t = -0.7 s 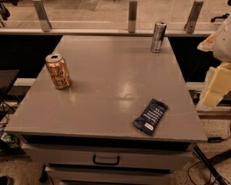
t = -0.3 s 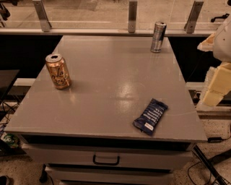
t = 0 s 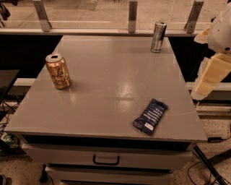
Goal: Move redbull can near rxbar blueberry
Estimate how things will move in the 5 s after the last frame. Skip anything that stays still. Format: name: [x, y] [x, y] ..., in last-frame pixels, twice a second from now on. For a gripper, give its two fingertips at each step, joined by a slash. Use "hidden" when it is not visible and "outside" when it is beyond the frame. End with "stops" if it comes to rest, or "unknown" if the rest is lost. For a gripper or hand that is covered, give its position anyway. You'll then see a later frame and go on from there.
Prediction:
silver and blue Red Bull can: [158, 37] [158, 37] [158, 37] [158, 37] [158, 37] [158, 37] [158, 37] [157, 37] [154, 37] [156, 35] [157, 31]
robot gripper: [195, 97]/[196, 39] [180, 74]/[189, 27] [169, 55]/[185, 24] [164, 48]/[179, 23] [158, 42]/[173, 22] [153, 38]/[164, 22] [148, 38]/[159, 22] [146, 37]/[155, 24] [149, 35]/[152, 28] [150, 34]/[154, 26] [152, 30]/[155, 22]

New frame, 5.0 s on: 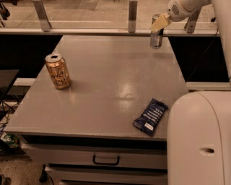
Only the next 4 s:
silver and blue Red Bull can: [157, 31] [156, 36] [153, 48] [148, 61] [144, 71] [141, 75] [142, 77] [143, 79] [144, 80]
robot gripper: [152, 30]/[155, 22] [152, 35]/[155, 26] [149, 47]/[153, 38] [145, 61]/[149, 51] [141, 72]/[145, 60] [139, 76]/[143, 64] [140, 78]/[143, 66] [143, 83]/[145, 63] [151, 92]/[147, 52]

